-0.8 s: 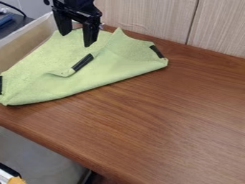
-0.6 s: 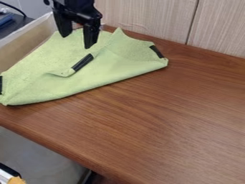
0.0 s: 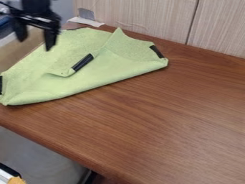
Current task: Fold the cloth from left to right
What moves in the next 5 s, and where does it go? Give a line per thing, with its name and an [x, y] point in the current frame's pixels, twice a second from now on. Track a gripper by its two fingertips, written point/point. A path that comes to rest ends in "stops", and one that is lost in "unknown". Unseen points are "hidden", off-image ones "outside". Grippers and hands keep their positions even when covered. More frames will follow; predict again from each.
light green cloth with black tape: [79, 64] [79, 64] [79, 64] [79, 64] [78, 63] [83, 62] [100, 60] [104, 60] stops
black robot gripper: [21, 41]/[48, 50] [0, 67]/[23, 73] [0, 86]/[14, 90] [0, 90]/[14, 92] [1, 91]/[10, 91] [15, 77]/[23, 78] [63, 55]/[71, 56] [88, 60]/[98, 62] [81, 48]/[96, 52] [74, 37]/[95, 43] [67, 25]/[93, 33]

